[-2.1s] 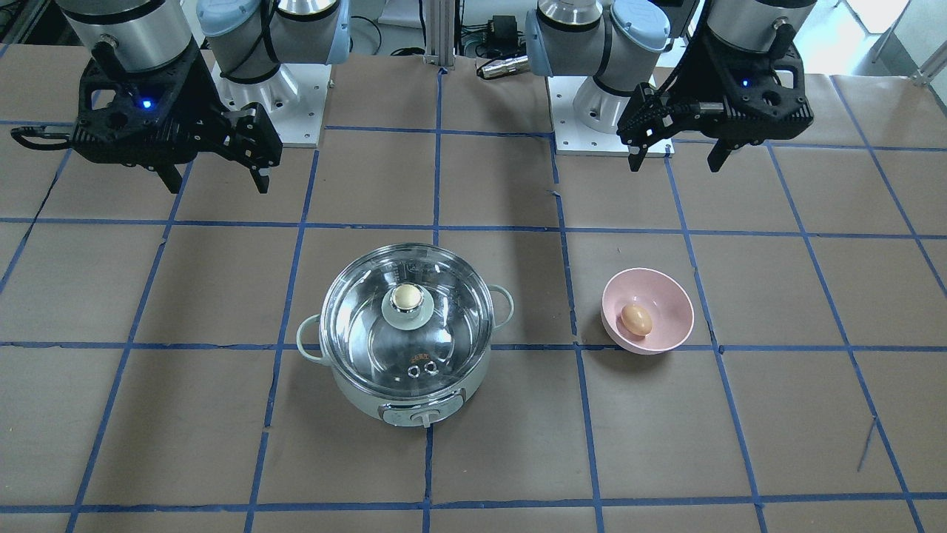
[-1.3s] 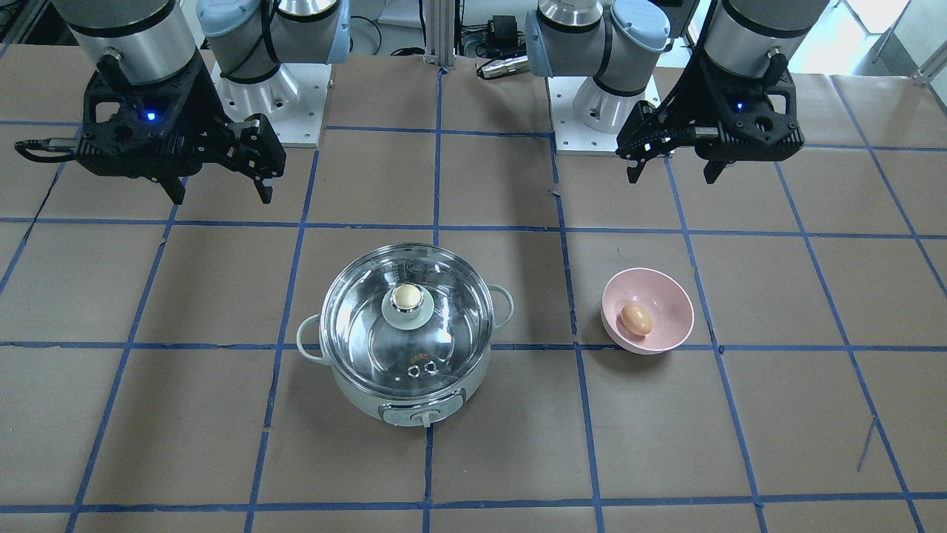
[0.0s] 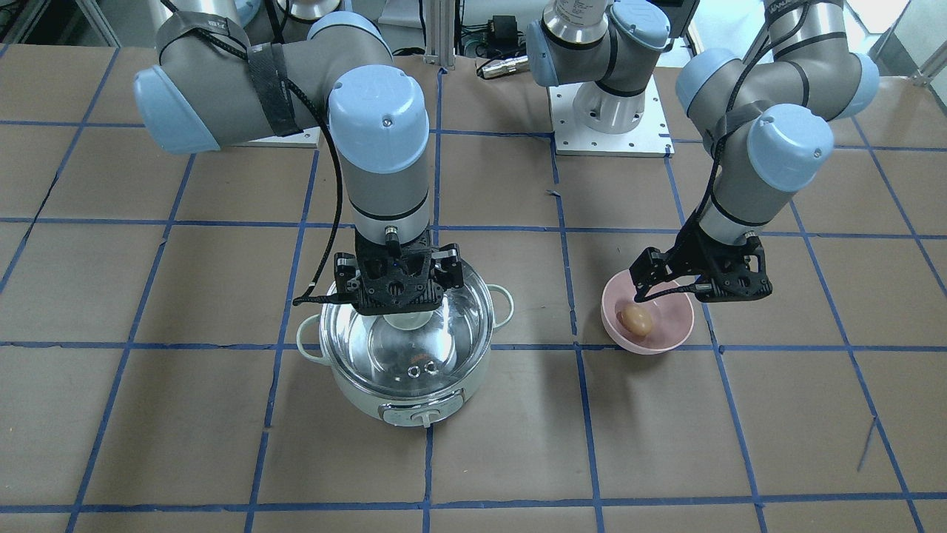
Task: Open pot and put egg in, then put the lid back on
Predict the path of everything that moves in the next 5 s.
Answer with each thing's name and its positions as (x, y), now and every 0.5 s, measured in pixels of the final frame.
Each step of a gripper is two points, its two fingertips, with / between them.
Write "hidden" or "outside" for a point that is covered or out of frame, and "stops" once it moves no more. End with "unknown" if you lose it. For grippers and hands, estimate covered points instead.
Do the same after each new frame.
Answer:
glass pot lid with knob: (407, 317) (407, 317) (407, 317) (357, 301) (253, 269) (221, 251) (206, 236) (200, 230) stops
robot's left gripper: (694, 291)/(640, 293) (684, 302)/(633, 305) (675, 299)/(626, 306) (671, 298)/(624, 309) (657, 299)/(612, 313) (658, 299)/(614, 317) (660, 300)/(617, 320) (664, 301)/(622, 322) (664, 307)/(622, 328) (663, 309)/(622, 329) (660, 317)/(623, 335)
robot's right gripper: (433, 305)/(367, 310) (430, 311)/(372, 315) (420, 315)/(381, 318) (420, 304)/(382, 307) (280, 258)/(235, 255) (199, 223)/(156, 217) stops

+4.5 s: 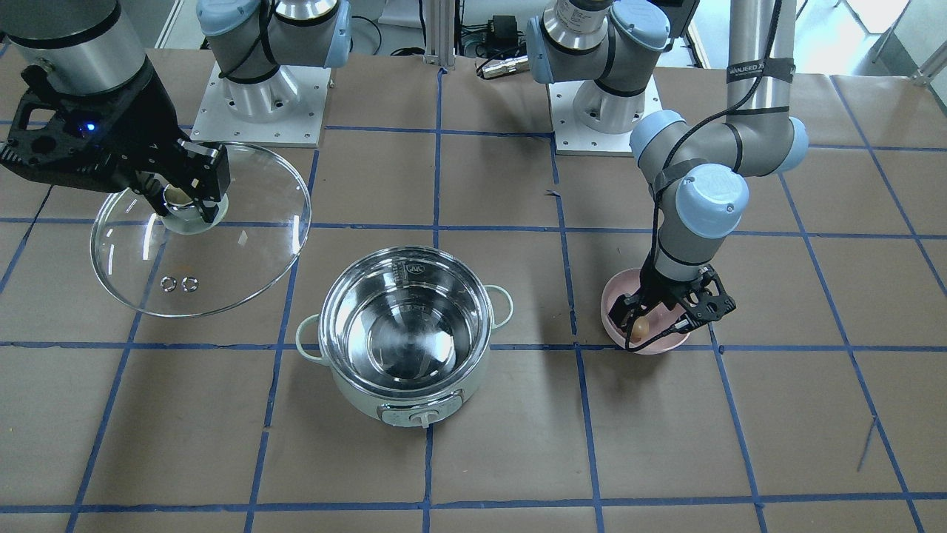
brown egg: (639, 326) (642, 325) (644, 323) (645, 323) hidden hidden hidden hidden (454, 329) stops
robot's left gripper: (663, 309)/(622, 329) (660, 317)/(623, 335) (653, 323)/(629, 334) (651, 324)/(631, 334) (655, 325)/(634, 335) (663, 319)/(640, 329) (629, 319)/(601, 325) (542, 320)/(510, 320) (475, 338)/(444, 334) (460, 341)/(430, 336) (464, 339)/(435, 334)

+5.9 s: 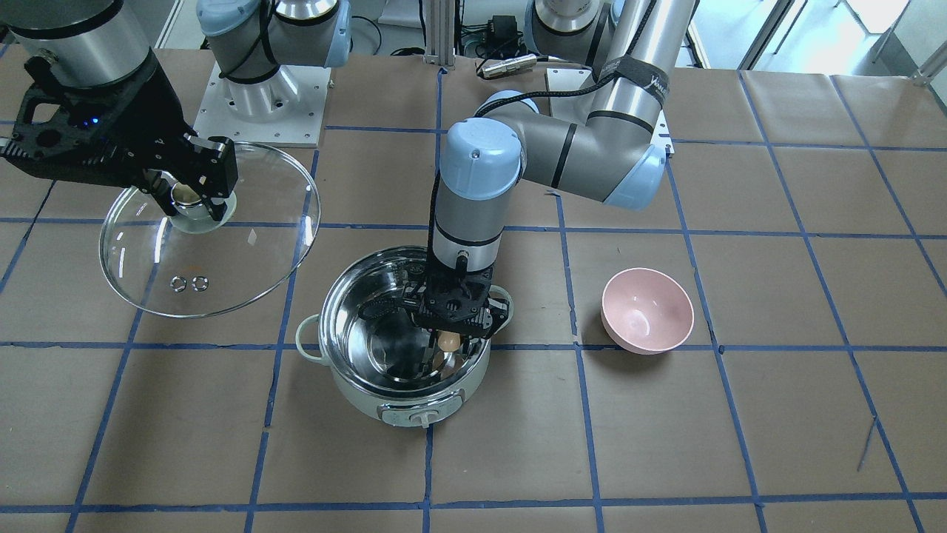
glass pot lid with knob: (210, 231) (211, 243) (268, 271) (333, 302) (381, 319) (397, 316) (400, 317) stops
robot's left gripper: (460, 350)/(430, 345) (459, 355)/(427, 349) (514, 345)/(457, 338) (620, 272)/(552, 270) (685, 183)/(614, 185) (700, 165)/(627, 170) (708, 161)/(635, 166) (719, 164)/(646, 168) stops
robot's right gripper: (211, 216)/(168, 211) (213, 229)/(170, 225) (251, 267)/(207, 264) (318, 299)/(277, 298) (402, 310)/(364, 309) (412, 309)/(375, 308) (416, 315)/(380, 313) stops

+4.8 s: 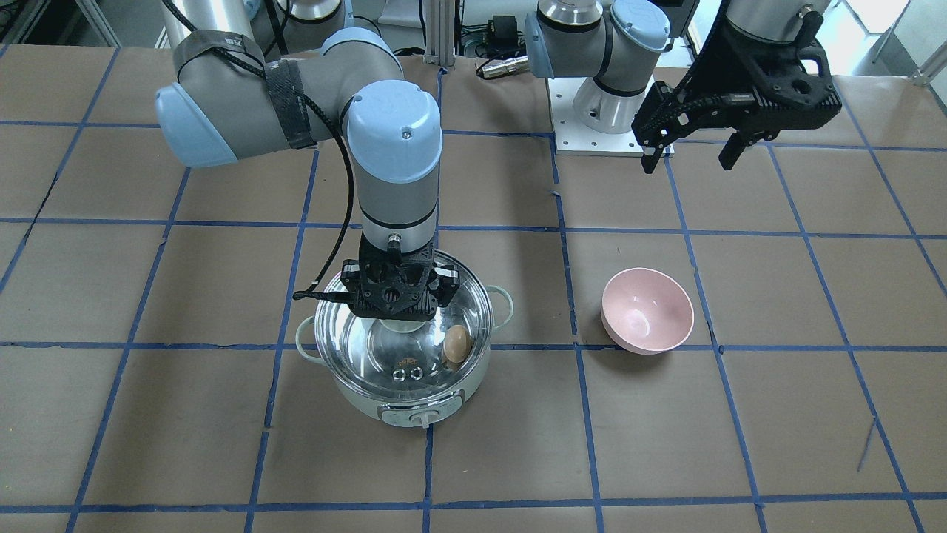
robot's right gripper: (417, 320)/(381, 318) (416, 320)/(381, 318) (417, 320)/(381, 318) (416, 319)/(381, 317) (416, 318)/(381, 317) (417, 318)/(382, 317) (418, 318)/(383, 317) (419, 318)/(384, 316) (419, 318)/(382, 317) (432, 315)/(367, 314) (376, 269)/(300, 264)

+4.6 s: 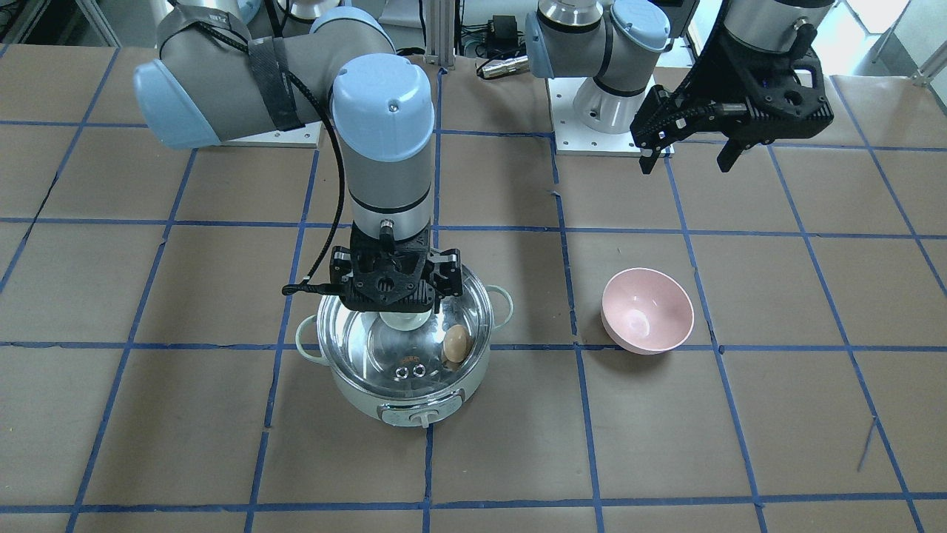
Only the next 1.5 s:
robot's right gripper: (430, 312)/(361, 310) (340, 246)/(262, 239) (240, 201)/(154, 192) (237, 191)/(151, 183)

